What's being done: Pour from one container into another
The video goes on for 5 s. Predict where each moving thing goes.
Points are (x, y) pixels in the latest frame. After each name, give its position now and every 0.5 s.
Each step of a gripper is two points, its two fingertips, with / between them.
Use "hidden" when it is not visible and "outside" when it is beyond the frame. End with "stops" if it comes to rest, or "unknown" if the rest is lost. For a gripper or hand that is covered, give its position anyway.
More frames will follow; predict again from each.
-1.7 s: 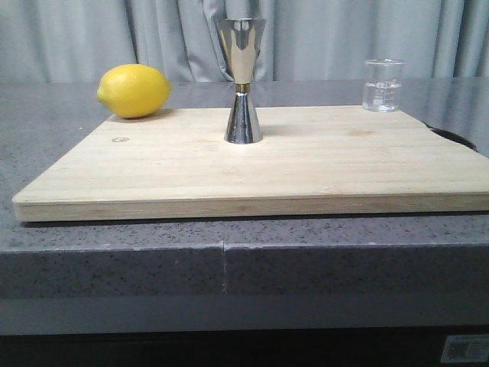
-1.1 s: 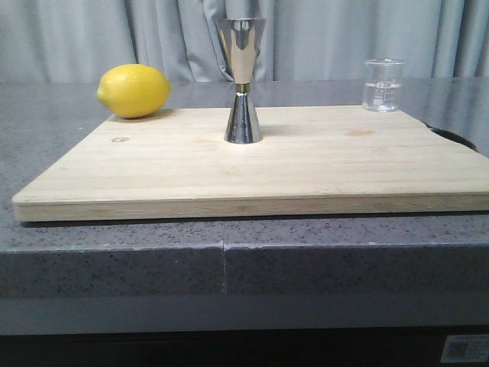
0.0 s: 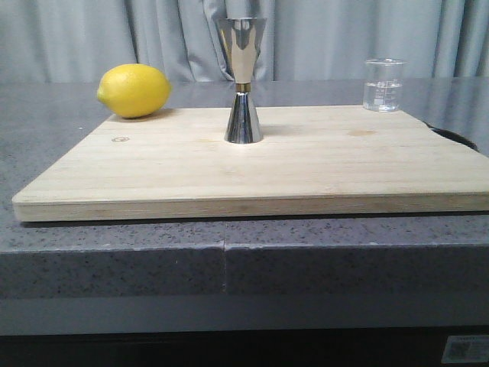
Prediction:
robot's left gripper: outside outside outside outside outside outside (181, 60)/(202, 62) (246, 80)/(269, 84) (256, 83)/(273, 85) (260, 83)/(267, 85) (260, 84)/(267, 85)

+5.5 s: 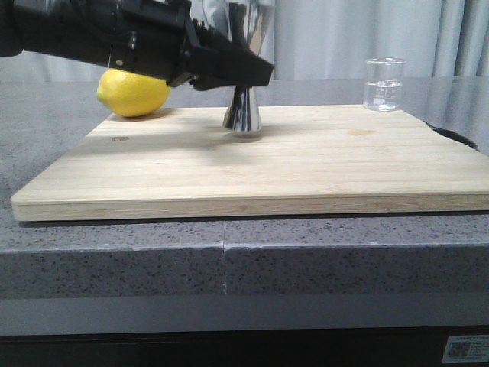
steel double-cone jigger: (245, 67) (248, 54) (248, 52) stops
small clear glass beaker: (383, 85) (383, 85) (383, 85) (383, 85) (383, 85) (382, 84) (382, 76) (373, 50) (354, 10) (326, 0) (311, 0)
robot's left gripper: (265, 71)/(271, 73) (269, 57)/(275, 59) (269, 56)/(275, 57) (270, 54)/(276, 55) stops
robot's right gripper: outside (405, 31)/(458, 33) (373, 72)/(420, 74) (351, 90)/(394, 91) (347, 91)/(388, 91) (357, 90)/(388, 90) (357, 88)/(384, 87) (362, 52)/(390, 48) (335, 13)/(363, 5) outside (286, 4)/outside

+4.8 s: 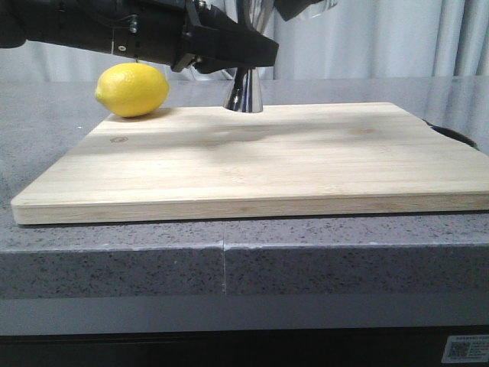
robot's right gripper: (282, 0)/outside (288, 4)/outside (285, 4)/outside (292, 1)/outside outside outside outside outside outside outside outside

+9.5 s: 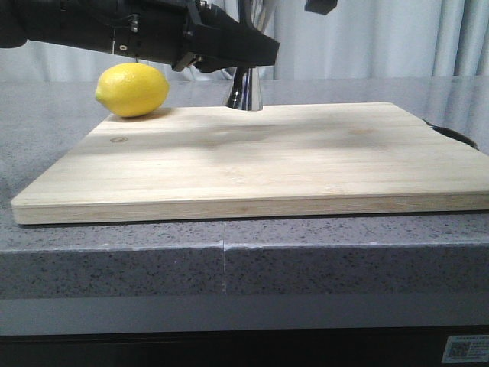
small clear glass beaker: hidden hidden hidden hidden hidden (389, 17) (371, 59) (370, 82) (370, 96) stops
robot's right gripper: outside outside outside outside outside (355, 18)/(386, 14) (337, 66)/(365, 63) (337, 98)/(363, 95) (336, 100)/(362, 96) (329, 101)/(369, 95) (343, 43)/(387, 37)

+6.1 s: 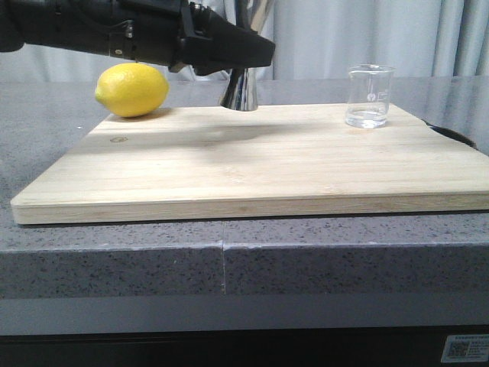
steel double-cone jigger: (247, 48) (243, 59) (240, 69) (236, 77) (228, 76) (225, 76) (223, 77) (220, 78) stops
robot's left gripper: (269, 53)/(274, 55) (261, 72)/(264, 75) (263, 85)/(266, 88) (252, 83)/(255, 86) (246, 83)/(250, 85) (246, 83)/(250, 85) (246, 82)/(250, 85) (245, 81)/(251, 86) (243, 80)/(254, 87) (242, 87)/(254, 92) (223, 91)/(235, 102)

